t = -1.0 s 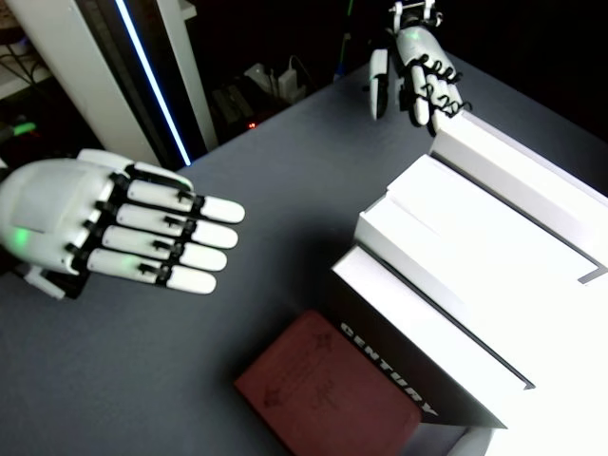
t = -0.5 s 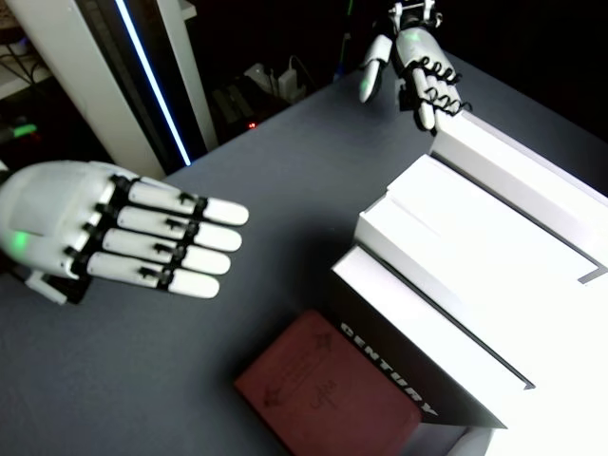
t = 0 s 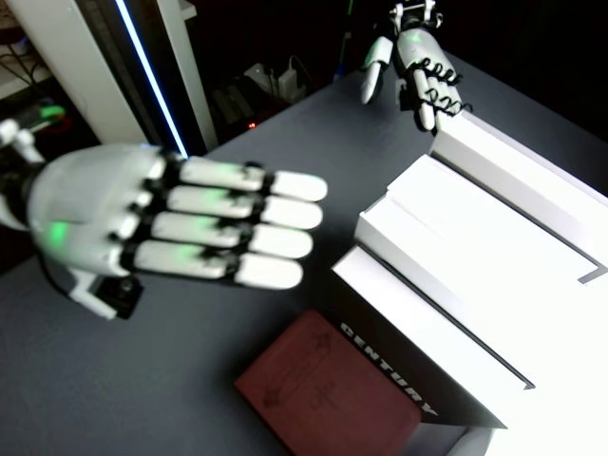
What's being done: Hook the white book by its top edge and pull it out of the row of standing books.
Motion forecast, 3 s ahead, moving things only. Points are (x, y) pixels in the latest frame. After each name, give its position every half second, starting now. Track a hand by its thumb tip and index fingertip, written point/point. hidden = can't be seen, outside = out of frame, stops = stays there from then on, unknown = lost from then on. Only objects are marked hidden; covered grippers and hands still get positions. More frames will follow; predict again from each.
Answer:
white book with dark cover panel: (433, 302) (433, 302) (421, 287) (386, 251) (357, 263) (350, 270) (350, 270)
left robot hand: (237, 186)/(325, 188) (304, 192)/(401, 201) (308, 157)/(395, 171) (245, 137)/(311, 155) (209, 153)/(257, 180) (198, 162)/(243, 194) (160, 188)/(205, 234)
right robot hand: (365, 102)/(428, 128) (366, 105)/(428, 131) (367, 104)/(432, 129) (372, 97)/(441, 119) (375, 97)/(444, 115) (376, 98)/(447, 116) (378, 97)/(449, 112)

